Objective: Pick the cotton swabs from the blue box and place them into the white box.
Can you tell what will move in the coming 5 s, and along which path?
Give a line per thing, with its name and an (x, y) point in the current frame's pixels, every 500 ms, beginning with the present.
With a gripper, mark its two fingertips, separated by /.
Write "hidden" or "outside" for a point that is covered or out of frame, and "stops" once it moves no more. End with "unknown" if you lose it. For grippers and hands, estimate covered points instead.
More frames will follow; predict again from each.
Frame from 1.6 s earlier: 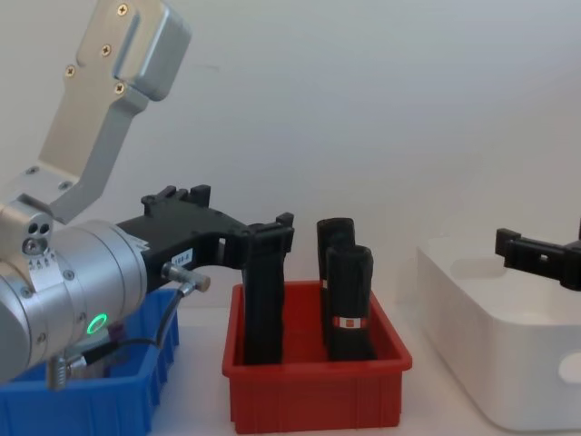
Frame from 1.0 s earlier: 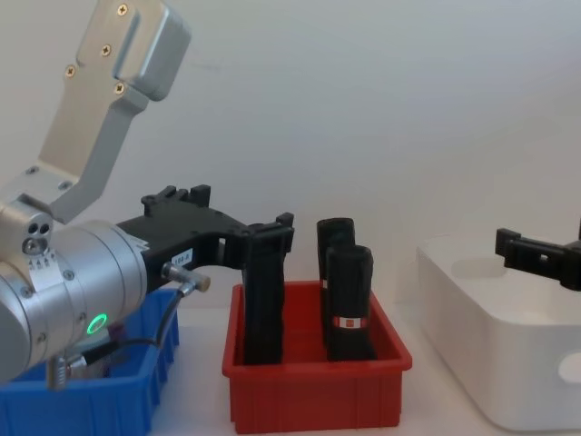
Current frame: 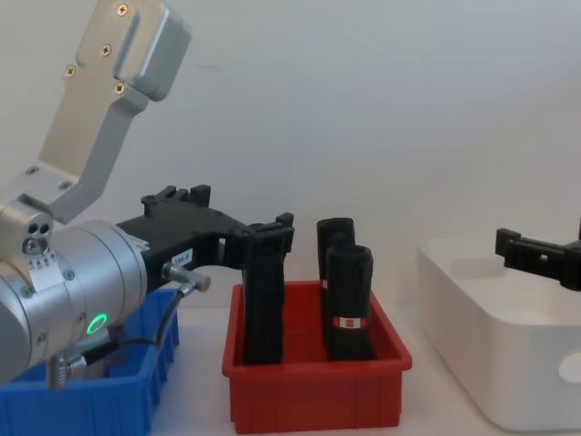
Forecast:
cotton swab jar with light blue lid: (83, 363) (83, 363) (83, 363) (83, 363) (83, 363) (83, 363) (82, 363) (79, 361) (87, 342) (118, 304) (163, 270)
left gripper: (287, 230)/(202, 199) (261, 241)/(178, 214) (235, 251)/(154, 230) (196, 271)/(117, 254) (150, 301)/(73, 287) (128, 324)/(54, 312) (117, 337)/(53, 328) (110, 337)/(62, 332) (117, 313)/(73, 308) (151, 269)/(101, 262) (198, 230)/(145, 222)

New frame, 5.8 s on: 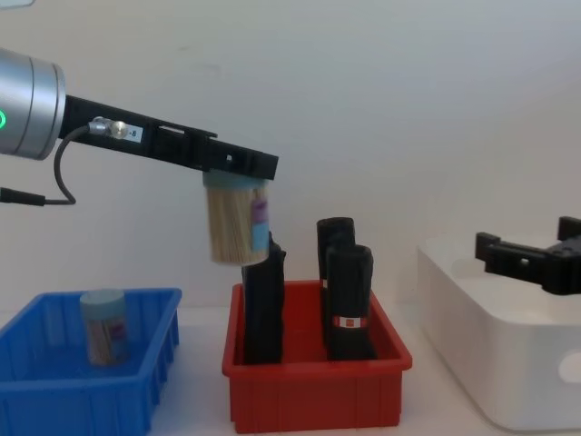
cotton swab jar with light blue lid: (236, 214) (247, 210) (250, 209) (251, 209) (251, 209) (251, 209) (249, 208) (253, 204) (286, 193) (383, 175) (491, 193)
left gripper: (274, 167)/(216, 158) (284, 162)/(225, 152) (288, 160)/(228, 150) (289, 160)/(229, 150) (289, 160)/(229, 150) (289, 160)/(229, 150) (287, 159)/(228, 149) (296, 162)/(216, 148) stops
right gripper: (481, 247)/(565, 229) (409, 253)/(487, 226) (323, 260)/(395, 221) (254, 250)/(322, 207) (238, 244)/(306, 210) (222, 239)/(289, 212) (214, 233)/(275, 213) (218, 229)/(278, 211) (251, 223)/(310, 205) (348, 203)/(409, 192) (455, 218)/(516, 208)

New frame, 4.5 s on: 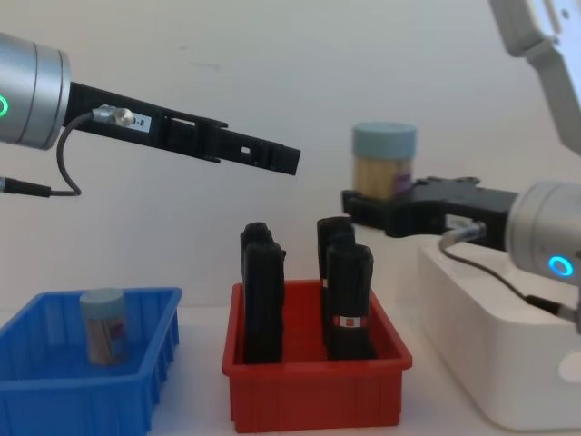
cotton swab jar with light blue lid: (383, 175) (491, 193) (547, 291) (559, 360) (561, 366) (563, 366) (561, 366) stops
left gripper: (297, 162)/(216, 148) (297, 162)/(216, 148) (297, 162)/(216, 148) (297, 162)/(216, 148) (297, 168)/(218, 155) (297, 189)/(227, 172) (295, 211)/(223, 183) (291, 226)/(213, 193) (287, 230)/(203, 199) stops
right gripper: (348, 203)/(409, 192) (455, 218)/(516, 208) (518, 247)/(572, 238) (535, 256)/(579, 248) (537, 251)/(579, 241) (528, 251)/(579, 239) (514, 249)/(579, 235) (501, 243)/(579, 230) (500, 242)/(579, 229) (497, 243)/(578, 229) (473, 250)/(554, 232)

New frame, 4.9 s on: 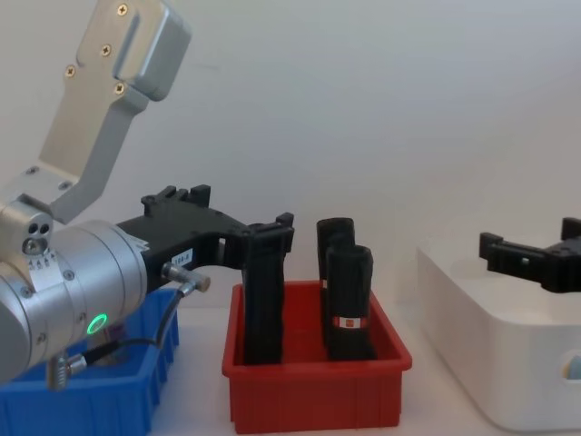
black bag roll with red and white label: (350, 315) (350, 315) (350, 315) (350, 315) (347, 314) (355, 274) (382, 215) (438, 181) (491, 186) (506, 228) (512, 276)
right gripper: (485, 246)/(567, 229) (427, 264)/(502, 243) (369, 281)/(437, 256) (329, 294)/(387, 271) (321, 294)/(365, 278) (331, 247)/(373, 236) (361, 181)/(405, 174) (417, 145)/(464, 141) (468, 149)/(515, 144) (480, 154)/(535, 147) (483, 157)/(548, 149)

